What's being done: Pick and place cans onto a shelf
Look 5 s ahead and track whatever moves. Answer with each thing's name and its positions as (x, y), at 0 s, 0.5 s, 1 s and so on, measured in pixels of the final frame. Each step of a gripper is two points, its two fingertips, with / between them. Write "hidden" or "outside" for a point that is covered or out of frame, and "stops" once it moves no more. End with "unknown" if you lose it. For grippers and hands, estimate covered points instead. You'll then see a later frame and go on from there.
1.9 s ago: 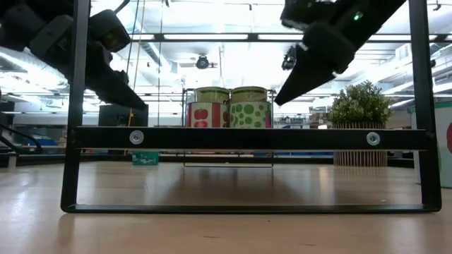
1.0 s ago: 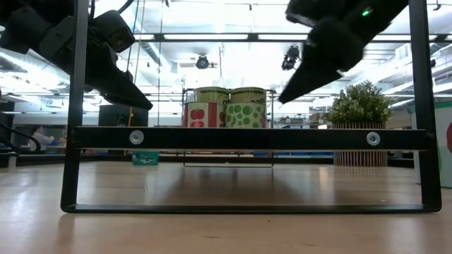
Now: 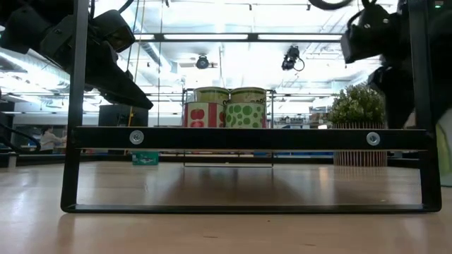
white mixed vegetable can: (450, 144) (451, 144) (451, 144) (386, 102) (302, 61) (283, 78) (270, 93) (264, 100) stops
robot's left gripper: (152, 106)/(146, 97) (152, 106)/(146, 97) (152, 106)/(146, 97) (152, 106)/(146, 96) (153, 108)/(147, 99) (147, 120)/(142, 111) (147, 120)/(142, 111) (147, 120)/(141, 112) (147, 120)/(142, 112) (131, 127)/(131, 119) (141, 111)/(147, 107)
robot's right gripper: (420, 131)/(393, 134) outside/(438, 136) outside (409, 104)/(383, 109) (314, 56)/(299, 76) (287, 82)/(276, 96) (281, 86)/(270, 100) (267, 73)/(260, 79) (268, 49)/(262, 54) (290, 41)/(285, 44) (300, 57)/(299, 61)

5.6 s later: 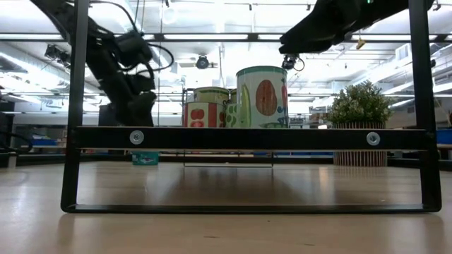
teal tuna can: (145, 157) (145, 157) (138, 147) (127, 131) (115, 115) (131, 66) (181, 46) (207, 59) (196, 64) (178, 70) (175, 71)
robot's left gripper: (139, 132)/(153, 132) (146, 149)/(161, 149) (139, 160)/(149, 161) (134, 149)/(141, 147) (115, 130)/(106, 112) (130, 103)/(107, 73) (200, 65)/(187, 45) (222, 78)/(193, 67) (208, 87)/(163, 83) (209, 86)/(148, 89) (212, 83)/(145, 93)
robot's right gripper: (280, 42)/(280, 52) (284, 54)/(284, 63) stops

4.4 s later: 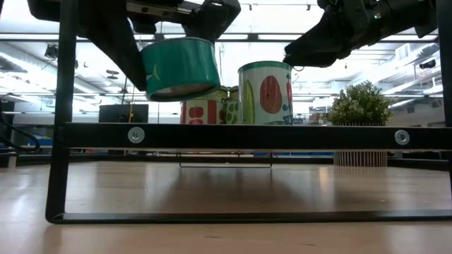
teal tuna can: (179, 70) (174, 73) (177, 66) (180, 59) (187, 59) (197, 65) (196, 53) (199, 47) (204, 43) (209, 40) (209, 39)
robot's left gripper: (210, 85)/(151, 88) (211, 85)/(146, 94) (219, 77)/(147, 86) (219, 73)/(144, 77) (226, 77)/(160, 85) (229, 79)/(170, 88) (235, 69)/(169, 76) (234, 70)/(172, 67) (250, 57)/(196, 48) (240, 63)/(177, 58) (240, 63)/(177, 58)

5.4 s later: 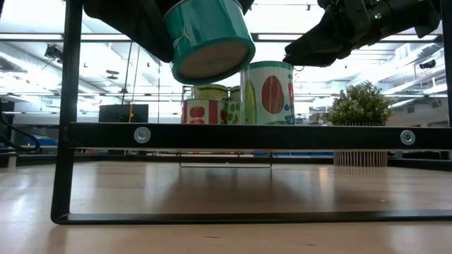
teal tuna can: (209, 39) (209, 39) (228, 66) (239, 82) stops
robot's left gripper: (240, 63)/(177, 58) (240, 63)/(176, 59) (249, 67)/(175, 60) (249, 68)/(178, 61) (244, 75)/(191, 50) (255, 67)/(210, 46) (240, 78)/(194, 57) (233, 82)/(186, 60) (213, 81)/(159, 56) (187, 42)/(120, 5) (175, 40)/(102, 3)
robot's right gripper: (285, 52)/(283, 63) (285, 51)/(283, 63) (285, 52)/(283, 63) (285, 51)/(283, 63) (285, 52)/(283, 63) (285, 51)/(283, 63) (285, 52)/(283, 63) (285, 51)/(283, 63) (285, 51)/(283, 63) (282, 42)/(281, 57) (281, 39)/(282, 57)

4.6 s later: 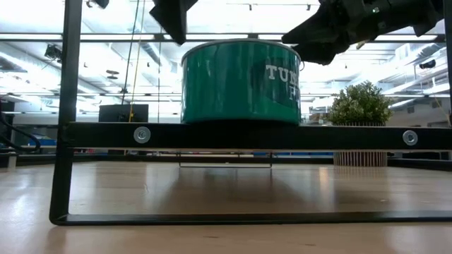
robot's left gripper: (183, 43)/(114, 6) (175, 34)/outside (170, 23)/outside (159, 27)/outside (151, 39)/(148, 13) (132, 52)/(125, 32) (150, 31)/outside outside outside outside (100, 6)/outside
robot's right gripper: (281, 41)/(281, 56) (281, 38)/(282, 58) (285, 6)/(278, 32) (288, 9)/(280, 34) (289, 0)/(281, 29) outside/(289, 18) (323, 24)/(317, 31) (331, 26)/(319, 35) (343, 17)/(320, 30) outside outside

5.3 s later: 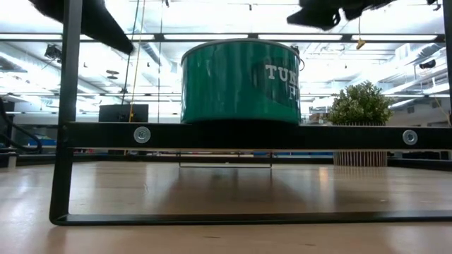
robot's left gripper: (134, 53)/(136, 51) (201, 58)/(190, 40) (221, 44)/(188, 36) (202, 45)/(156, 38) (172, 46)/(128, 31) (177, 49)/(140, 31) (169, 58)/(138, 35) (164, 52)/(127, 23) (197, 61)/(153, 37) (215, 56)/(168, 38) (222, 37)/(169, 12)
robot's right gripper: (301, 1)/(288, 18) (299, 11)/(289, 30) (291, 11)/(289, 37) outside outside outside outside outside outside outside outside

